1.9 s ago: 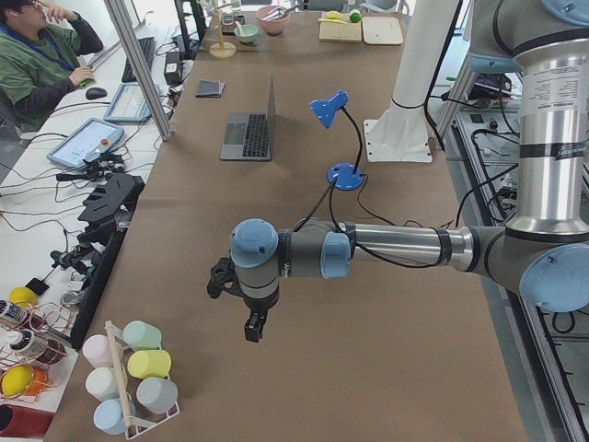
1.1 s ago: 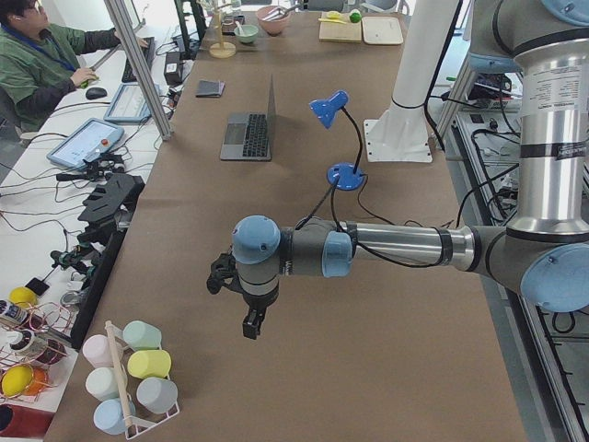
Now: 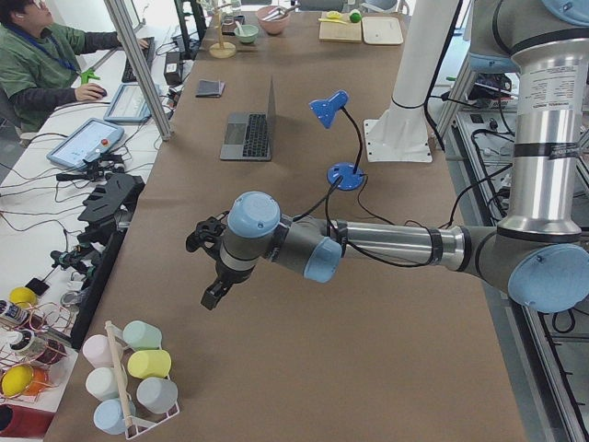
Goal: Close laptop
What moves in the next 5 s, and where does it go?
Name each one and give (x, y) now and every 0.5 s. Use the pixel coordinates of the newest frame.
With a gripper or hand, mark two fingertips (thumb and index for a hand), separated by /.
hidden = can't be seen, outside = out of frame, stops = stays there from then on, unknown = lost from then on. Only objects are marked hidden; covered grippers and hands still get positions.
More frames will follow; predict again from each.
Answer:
hand on the left: (99, 87)/(107, 92) (99, 87)/(107, 92) (99, 87)/(107, 92) (99, 87)/(107, 92) (99, 87)/(107, 92) (99, 87)/(107, 92) (99, 87)/(107, 92) (99, 87)/(107, 92) (99, 87)/(107, 92) (71, 100)/(78, 106) (43, 113)/(49, 120)
hand on the right: (141, 46)/(148, 45) (141, 46)/(148, 45) (141, 46)/(148, 45) (141, 46)/(148, 45) (141, 46)/(148, 45) (141, 46)/(148, 45) (135, 50)/(143, 49) (125, 57)/(134, 57) (115, 64)/(124, 64) (116, 57)/(124, 57) (117, 50)/(124, 49)
robot's left gripper: (213, 303)/(236, 277) (202, 288)/(228, 265) (209, 257)/(229, 234) (224, 216)/(238, 191) (245, 179)/(256, 155) (269, 151)/(272, 142) (279, 136)/(279, 136) (284, 124)/(284, 124) (287, 120)/(287, 120) (284, 118)/(284, 118) (282, 119)/(282, 119)
robot's right gripper: (292, 6)/outside (290, 5)/outside (286, 12)/(280, 5) (282, 30)/(279, 24) (290, 42)/(289, 37) (295, 50)/(296, 48) (298, 57)/(298, 57) (296, 67)/(296, 67) (288, 72)/(288, 72) (277, 75)/(277, 75) (274, 77)/(274, 77)

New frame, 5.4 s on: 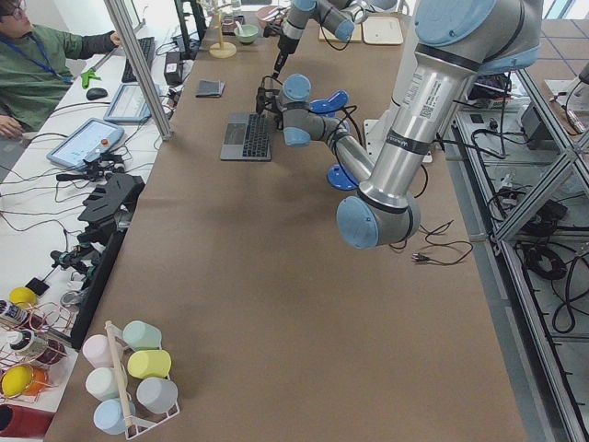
hand on the left: (19, 124)/(24, 132) (29, 130)/(32, 137) (30, 130)/(33, 137) (30, 130)/(33, 136) (26, 103)/(30, 109) (29, 120)/(31, 127) (30, 132)/(31, 139) stops
hand on the right: (118, 44)/(124, 42) (138, 44)/(146, 43) (141, 44)/(149, 43) (141, 44)/(149, 43) (139, 42)/(147, 41) (138, 43)/(145, 42) (135, 43)/(143, 42) (128, 43)/(136, 42) (121, 43)/(129, 41) stops
robot's left gripper: (276, 119)/(276, 119) (261, 119)/(261, 119) (246, 121)/(246, 121) (230, 126)/(230, 126) (221, 134)/(221, 134) (217, 131)/(217, 131) (220, 124)/(220, 124) (231, 129)/(231, 129) (230, 136)/(230, 136) (228, 143)/(228, 143) (229, 148)/(229, 148)
robot's right gripper: (274, 78)/(274, 78) (268, 79)/(268, 79) (259, 83)/(259, 83) (252, 85)/(252, 85) (245, 93)/(245, 93) (240, 96)/(240, 96) (239, 96)/(239, 96) (238, 96)/(238, 96) (238, 97)/(238, 97) (233, 104)/(233, 104) (231, 113)/(231, 113)

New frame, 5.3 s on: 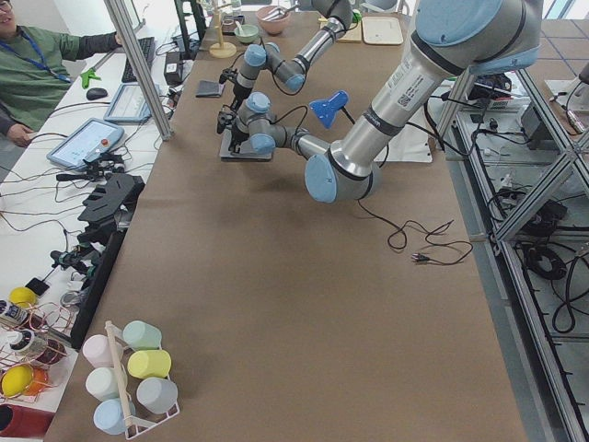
hand on the left: (30, 131)/(32, 138) (27, 123)/(32, 132) (52, 101)/(60, 109) (91, 73)/(99, 78) (74, 67)/(84, 75) (64, 65)/(75, 73) (58, 64)/(69, 72) (40, 63)/(48, 69) outside outside outside
hand on the right: (121, 43)/(128, 41) (115, 48)/(121, 48) (109, 52)/(117, 52) (100, 52)/(109, 50) (67, 27)/(68, 21) (61, 16)/(60, 8) (67, 9)/(64, 1) (64, 23)/(61, 17) (69, 28)/(66, 23) (63, 28)/(58, 23) (52, 27)/(44, 22)
robot's left gripper: (230, 150)/(230, 150) (230, 155)/(230, 155) (230, 146)/(230, 146) (231, 130)/(231, 130) (244, 124)/(244, 124) (243, 145)/(243, 144) (232, 201)/(241, 184) (251, 276)/(261, 249) (262, 307)/(272, 277) (272, 317)/(280, 285) (280, 323)/(285, 289)
robot's right gripper: (232, 116)/(232, 116) (234, 118)/(234, 118) (232, 116)/(232, 116) (233, 104)/(233, 104) (249, 76)/(249, 76) (262, 51)/(263, 51) (275, 31)/(275, 26) (297, 15)/(296, 6) (310, 3)/outside stops

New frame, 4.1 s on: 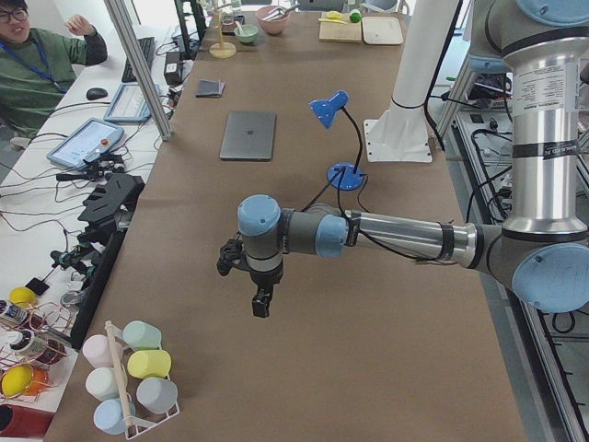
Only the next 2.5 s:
hand on the right: (71, 29)/(67, 24) (60, 28)/(54, 23) (49, 27)/(41, 21) (43, 25)/(32, 16) (39, 24)/(25, 14) (36, 27)/(21, 18)
robot's left gripper: (265, 313)/(275, 283) (274, 318)/(281, 286) (280, 322)/(286, 289) (282, 325)/(287, 291) stops

